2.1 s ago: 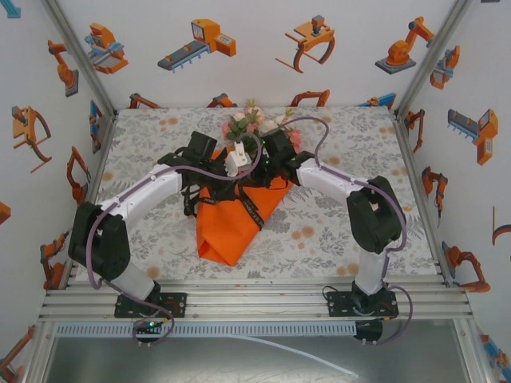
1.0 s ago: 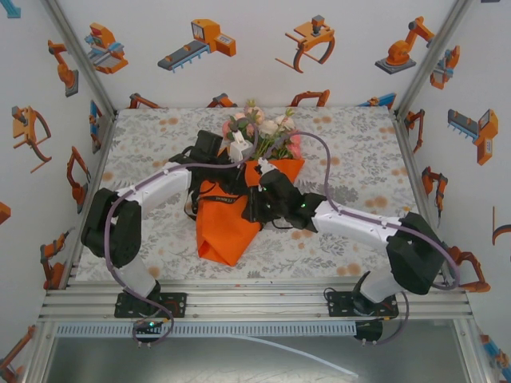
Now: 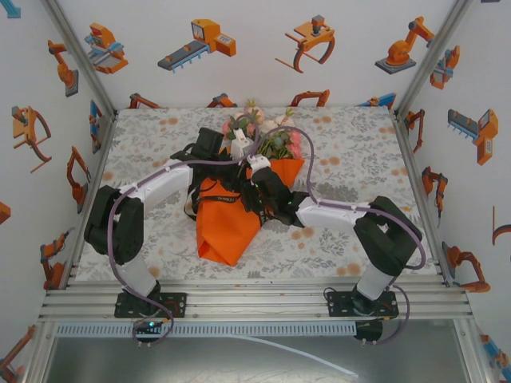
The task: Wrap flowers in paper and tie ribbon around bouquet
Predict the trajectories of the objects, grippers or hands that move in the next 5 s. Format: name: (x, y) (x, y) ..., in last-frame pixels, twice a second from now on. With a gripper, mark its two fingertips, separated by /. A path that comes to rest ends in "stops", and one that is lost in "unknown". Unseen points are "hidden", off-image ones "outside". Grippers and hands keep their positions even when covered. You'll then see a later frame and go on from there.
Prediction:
bouquet in orange paper: (246, 183) (246, 183) (246, 183) (246, 183) (246, 183) (248, 181) (253, 177) (257, 174) (259, 177) stops
black printed ribbon: (226, 199) (226, 199) (231, 198) (236, 198) (240, 197) (240, 198) (242, 202) (245, 206) (255, 209) (264, 213) (267, 215)
robot's left gripper: (254, 179)/(255, 180) (252, 179)/(253, 180) (230, 161)/(243, 164) (173, 176)/(186, 168) (180, 194)/(191, 188) (182, 181)/(182, 181) (148, 170)/(148, 170) (121, 182)/(121, 182) (117, 196)/(117, 196) (144, 183)/(153, 171) (187, 224)/(197, 210)
robot's right gripper: (241, 188)/(252, 185) (246, 189)/(246, 189) (286, 193)/(286, 193) (306, 195)/(306, 195) (304, 192)/(304, 192) (316, 176)/(316, 176) (359, 196)/(359, 196) (403, 232)/(403, 232) (429, 224)/(429, 224) (406, 199)/(409, 219) (324, 216)/(331, 235)

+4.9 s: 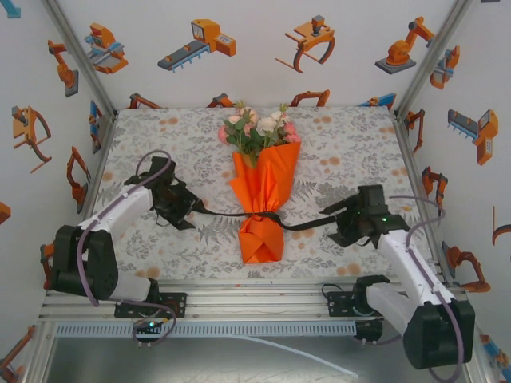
bouquet in orange paper: (262, 180) (262, 180) (260, 179) (256, 179) (253, 179) (251, 179) (250, 178) (251, 177) (255, 175) (259, 174) (264, 176)
black printed ribbon: (267, 215) (267, 214) (266, 214) (262, 214) (258, 214) (254, 214) (252, 213) (251, 212) (257, 211) (262, 209) (270, 207)
robot's left gripper: (184, 218)/(194, 205) (192, 223)/(203, 205) (194, 219)/(203, 200) (205, 213)/(208, 204) (186, 203)/(186, 203) (197, 199)/(197, 199) (196, 202)/(196, 202) (195, 203)/(195, 203) (190, 207)/(190, 207) (194, 208)/(194, 208) (203, 187)/(214, 179)
robot's right gripper: (334, 210)/(340, 228) (299, 211)/(304, 230) (307, 213)/(307, 213) (304, 203)/(304, 203) (330, 216)/(330, 216) (274, 199)/(288, 198) (250, 224)/(260, 210) (247, 219)/(249, 214) (293, 195)/(293, 195) (339, 203)/(339, 203) (345, 197)/(345, 197)

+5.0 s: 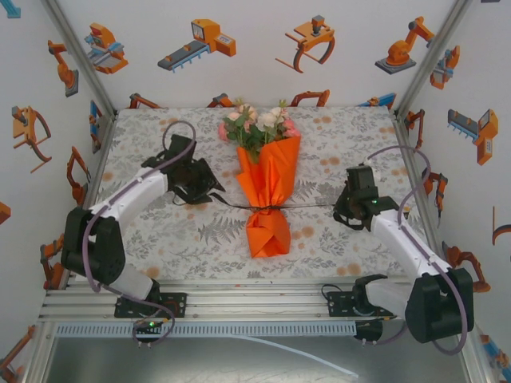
black printed ribbon: (270, 207) (274, 208) (274, 208) (267, 204) (281, 208) (272, 210) (272, 210) (272, 210) (274, 210) (278, 209) (283, 207)
robot's left gripper: (204, 188)/(215, 180) (204, 175)/(217, 187) (212, 192)/(219, 205) (230, 170)/(230, 170) (249, 181)/(249, 181) (223, 196)/(232, 201) (218, 202)/(230, 211) (230, 203)/(234, 206) (254, 182)/(254, 182) (275, 185)/(275, 185) (279, 185)/(279, 185)
robot's right gripper: (345, 197)/(345, 197) (355, 196)/(355, 196) (352, 196)/(352, 196) (345, 195)/(345, 195) (311, 188)/(311, 188) (304, 172)/(304, 172) (309, 177)/(309, 177) (309, 178)/(309, 178) (310, 182)/(310, 182) (296, 171)/(296, 171) (263, 154)/(275, 157)

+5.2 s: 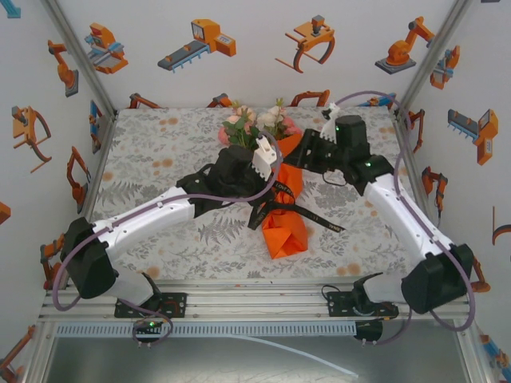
robot's left gripper: (278, 182)/(278, 182) (276, 178)/(276, 178) (274, 175)/(275, 176) (254, 148)/(264, 151) (268, 174)/(277, 178) (253, 170)/(255, 170) (283, 178)/(286, 177) (302, 195)/(306, 195) (281, 202)/(284, 202) (300, 204)/(306, 205) (283, 193)/(297, 199)
robot's right gripper: (289, 147)/(300, 151) (277, 186)/(287, 179) (273, 171)/(273, 171) (291, 181)/(291, 181) (293, 185)/(293, 185) (297, 189)/(297, 189) (291, 176)/(291, 176) (303, 191)/(303, 191) (301, 181)/(301, 181) (298, 172)/(298, 172) (297, 171)/(297, 171)

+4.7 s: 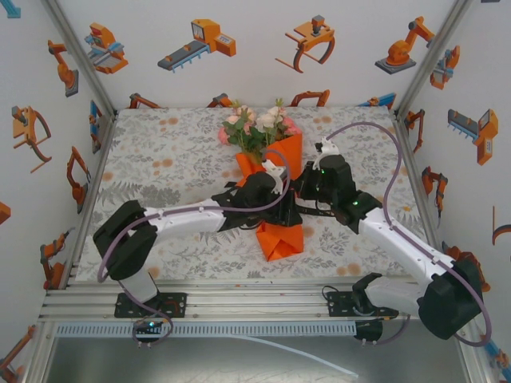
robot's left gripper: (288, 203)/(301, 206) (273, 186)/(286, 191) (262, 164)/(274, 163) (272, 166)/(279, 164) (272, 168)/(280, 165) (275, 172)/(277, 171) (280, 160)/(280, 160) (278, 162)/(278, 162) (277, 161)/(277, 161) (266, 158)/(276, 154) (253, 153)/(265, 157)
robot's right gripper: (297, 171)/(297, 171) (297, 172)/(297, 172) (285, 171)/(285, 171) (282, 172)/(282, 172) (284, 173)/(284, 173) (284, 172)/(284, 172) (287, 169)/(296, 168) (281, 163)/(287, 164) (281, 169)/(287, 170) (285, 165)/(285, 165) (291, 171)/(291, 171)

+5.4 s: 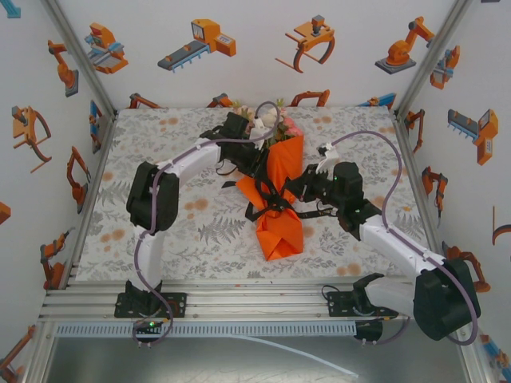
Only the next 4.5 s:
robot's left gripper: (265, 166)/(272, 170) (259, 154)/(259, 154) (236, 167)/(236, 167) (312, 208)/(313, 208) (310, 208)/(317, 215) (300, 197)/(310, 208) (239, 158)/(247, 156) (259, 175)/(270, 164) (266, 178)/(266, 178) (263, 180)/(263, 180)
robot's right gripper: (291, 172)/(291, 172) (299, 179)/(299, 179) (305, 182)/(305, 182) (296, 168)/(296, 168) (299, 169)/(299, 169) (298, 166)/(298, 166) (287, 167)/(287, 167) (271, 176)/(271, 176) (272, 182)/(272, 181) (297, 186)/(307, 190)

